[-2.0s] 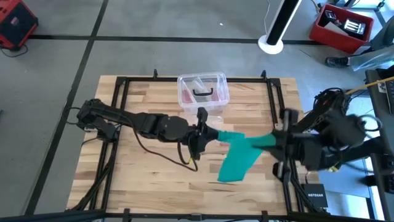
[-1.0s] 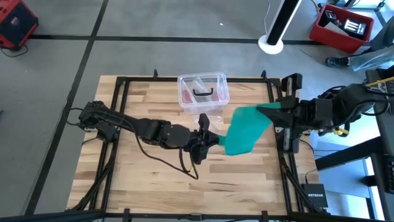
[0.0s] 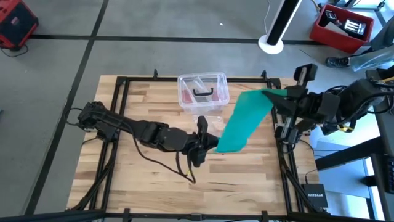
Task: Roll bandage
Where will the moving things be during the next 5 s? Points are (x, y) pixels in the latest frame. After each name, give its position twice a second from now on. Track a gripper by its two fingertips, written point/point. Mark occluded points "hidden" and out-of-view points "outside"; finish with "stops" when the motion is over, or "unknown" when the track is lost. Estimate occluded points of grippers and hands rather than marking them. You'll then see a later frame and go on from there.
green bandage: (244, 120) (235, 126) (224, 144) (222, 147) (221, 145) (220, 142) (221, 143) (221, 140) (219, 143) (217, 156) (222, 143)
robot's left gripper: (221, 144)/(221, 145) (219, 157)/(219, 157) (217, 159)/(217, 160) (215, 153)/(215, 154) (212, 155)/(212, 156) (212, 153)/(212, 154) (211, 153)/(211, 154) (211, 153)/(211, 154) (211, 154)/(211, 155) (212, 152)/(212, 153) (214, 138)/(215, 139)
robot's right gripper: (265, 88)/(265, 88) (236, 81)/(236, 81) (212, 107)/(212, 107) (214, 129)/(214, 124) (216, 130)/(217, 120) (220, 127)/(221, 117) (224, 125)/(226, 115) (225, 120)/(227, 109) (232, 123)/(232, 112) (242, 129)/(242, 117) (238, 150)/(237, 138)

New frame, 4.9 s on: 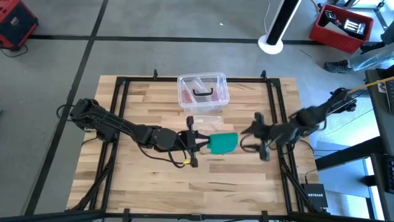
green bandage: (222, 143) (223, 143) (223, 141) (225, 135) (226, 132) (228, 131) (225, 143) (219, 145) (216, 136) stops
robot's left gripper: (214, 139)/(214, 140) (214, 138)/(214, 139) (214, 138)/(214, 138) (215, 155)/(214, 156) (210, 161)/(210, 162) (210, 154)/(210, 155) (210, 155)/(210, 156) (209, 141)/(209, 142) (208, 120)/(208, 121) (208, 121)/(208, 122) (208, 126)/(208, 127)
robot's right gripper: (241, 146)/(240, 134) (234, 154)/(232, 144) (229, 156)/(229, 155) (239, 107)/(239, 107) (231, 101)/(231, 99) (240, 111)/(243, 97) (241, 132)/(241, 120) (246, 126)/(246, 112) (229, 141)/(229, 127) (220, 140)/(221, 130) (218, 136)/(218, 135)

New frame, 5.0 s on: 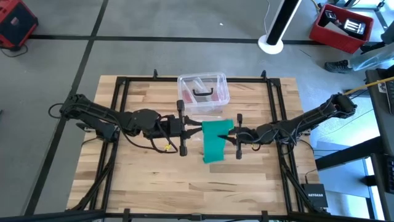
green bandage: (215, 139) (216, 134) (217, 141) (214, 144) (209, 132) (207, 129) (208, 141) (210, 143) (210, 147) (211, 161) (213, 155)
robot's left gripper: (208, 126)/(208, 127) (202, 113)/(202, 114) (202, 111)/(202, 112) (200, 126)/(200, 127) (202, 145)/(202, 145) (201, 151)/(201, 152) (203, 158)/(203, 159) (204, 161)/(204, 162) (204, 161)/(204, 161) (204, 161)/(204, 162) (208, 147)/(208, 148)
robot's right gripper: (218, 136)/(218, 135) (221, 149)/(221, 149) (227, 166)/(227, 166) (225, 148)/(225, 147) (216, 97)/(216, 96) (207, 92)/(208, 90) (205, 124)/(208, 113) (210, 127)/(213, 115) (208, 125)/(211, 114) (223, 120)/(226, 107) (234, 149)/(232, 133)

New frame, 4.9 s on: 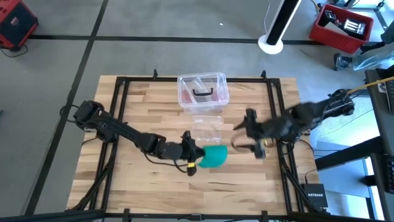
green bandage: (213, 156) (214, 150) (216, 144) (218, 143) (215, 157) (213, 162) (214, 153) (214, 144) (215, 138) (217, 136) (218, 135)
robot's left gripper: (207, 152)/(208, 152) (209, 144)/(209, 145) (209, 144)/(209, 145) (205, 153)/(205, 153) (204, 167)/(204, 168) (206, 157)/(206, 158) (205, 131)/(205, 132) (205, 131)/(205, 132) (204, 141)/(204, 142) (195, 162)/(195, 163) (197, 160)/(197, 161)
robot's right gripper: (236, 145)/(233, 129) (225, 153)/(223, 139) (222, 141)/(222, 139) (229, 118)/(229, 118) (220, 113)/(220, 111) (233, 112)/(236, 98) (229, 138)/(229, 122) (221, 141)/(221, 128) (216, 129)/(216, 128) (217, 116)/(217, 116) (227, 96)/(227, 96)

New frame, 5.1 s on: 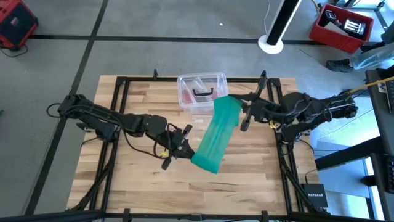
green bandage: (218, 134) (212, 131) (209, 129) (208, 130) (207, 129) (207, 127) (210, 128) (215, 142) (216, 144) (212, 135) (208, 140)
robot's left gripper: (197, 160)/(196, 161) (193, 155)/(193, 156) (198, 122)/(198, 123) (198, 123)/(198, 123) (198, 122)/(198, 123) (198, 120)/(198, 121) (195, 105)/(196, 105) (199, 115)/(199, 116) (205, 136)/(205, 137) (203, 155)/(203, 156) (200, 159)/(200, 160)
robot's right gripper: (228, 94)/(228, 94) (223, 107)/(223, 107) (212, 124)/(212, 124) (215, 127)/(216, 117) (211, 136)/(213, 126) (209, 133)/(209, 132) (214, 156)/(214, 156) (223, 159)/(223, 159) (223, 131)/(223, 130) (215, 105)/(215, 105) (208, 112)/(208, 112)

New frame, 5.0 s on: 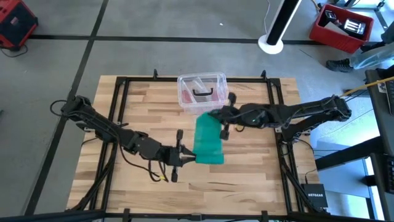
green bandage: (208, 140) (210, 144) (209, 144) (208, 144) (208, 152) (207, 163) (210, 164) (213, 148) (215, 139) (217, 139) (216, 145)
robot's left gripper: (200, 159)/(200, 160) (202, 152)/(202, 153) (200, 151)/(200, 152) (198, 152)/(199, 153) (200, 162)/(200, 163) (200, 167)/(200, 167) (203, 164)/(203, 165) (207, 140)/(207, 141) (208, 135)/(208, 136) (209, 136)/(209, 137) (204, 159)/(204, 160)
robot's right gripper: (208, 112)/(208, 112) (208, 133)/(209, 128) (211, 133)/(213, 123) (215, 137)/(219, 130) (210, 143)/(215, 138) (204, 123)/(210, 117) (216, 111)/(221, 102) (232, 132)/(234, 120) (228, 141)/(228, 130) (217, 141)/(217, 131) (215, 124)/(215, 124)

